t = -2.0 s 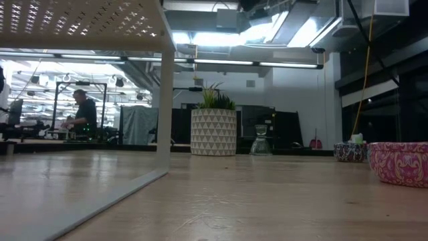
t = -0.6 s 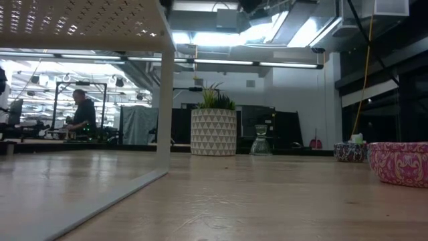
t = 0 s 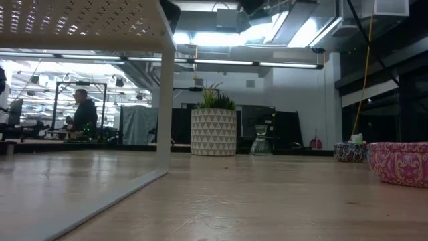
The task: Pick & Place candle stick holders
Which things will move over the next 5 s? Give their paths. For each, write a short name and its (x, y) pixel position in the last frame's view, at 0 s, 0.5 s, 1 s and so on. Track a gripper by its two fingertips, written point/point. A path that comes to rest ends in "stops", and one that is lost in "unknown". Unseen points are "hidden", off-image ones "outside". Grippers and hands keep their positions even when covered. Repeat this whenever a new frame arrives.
robot's left gripper: outside outside outside outside outside (180, 49)/(180, 49) (180, 59)/(180, 57) (182, 53)/(180, 47) stops
robot's right gripper: outside outside outside outside outside (244, 19)/(240, 27) (284, 73)/(285, 73) (275, 101)/(277, 98) (258, 106)/(267, 105) (254, 130)/(264, 126) (257, 132)/(264, 129)

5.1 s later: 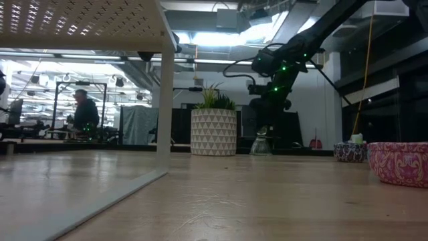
ribbed clear glass candlestick holder: (261, 141) (261, 140) (263, 138) (261, 118) (235, 89) (220, 64) (207, 40) (203, 40) (200, 40) (193, 32) (175, 1)
robot's left gripper: (182, 52)/(180, 45) (182, 53)/(180, 45) (182, 53)/(180, 45) (183, 49)/(183, 39) (184, 48)/(181, 31) (199, 35)/(197, 12) (220, 39)/(218, 17) (223, 34)/(217, 14) (221, 30)/(219, 21) (214, 30)/(209, 21) outside
robot's right gripper: (257, 131)/(263, 130) (261, 133)/(262, 133) (269, 130)/(269, 130) (266, 103)/(266, 103) (248, 75)/(247, 75) (229, 36)/(228, 36) (228, 25)/(226, 25) (224, 11)/(222, 11) (223, 9)/(220, 9) (226, 7)/(219, 9) (226, 5)/(219, 9)

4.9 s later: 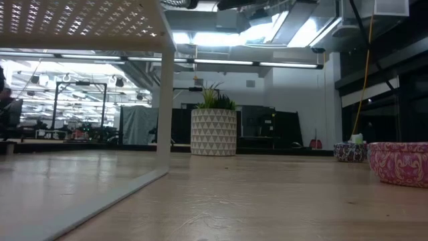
robot's left gripper: outside outside outside outside outside outside outside outside outside outside (132, 22)/(133, 17)
robot's right gripper: (227, 6)/(219, 9) (231, 10)/(224, 17) (232, 13)/(225, 21) (232, 13)/(225, 21) (230, 11)/(223, 19) (230, 11)/(223, 19) (230, 12)/(224, 20) (233, 15)/(226, 23) (248, 10)/(238, 22) outside/(242, 14) outside

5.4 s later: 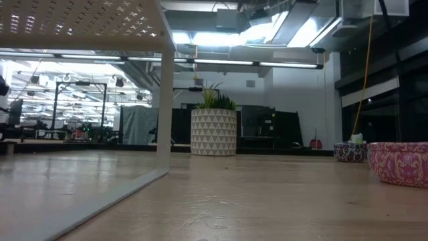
robot's left gripper: (124, 28)/(125, 25) (124, 29)/(125, 25) (124, 29)/(125, 25) (124, 29)/(125, 25) (124, 29)/(125, 25) (124, 29)/(125, 25) (125, 23)/(124, 18) (114, 1)/outside stops

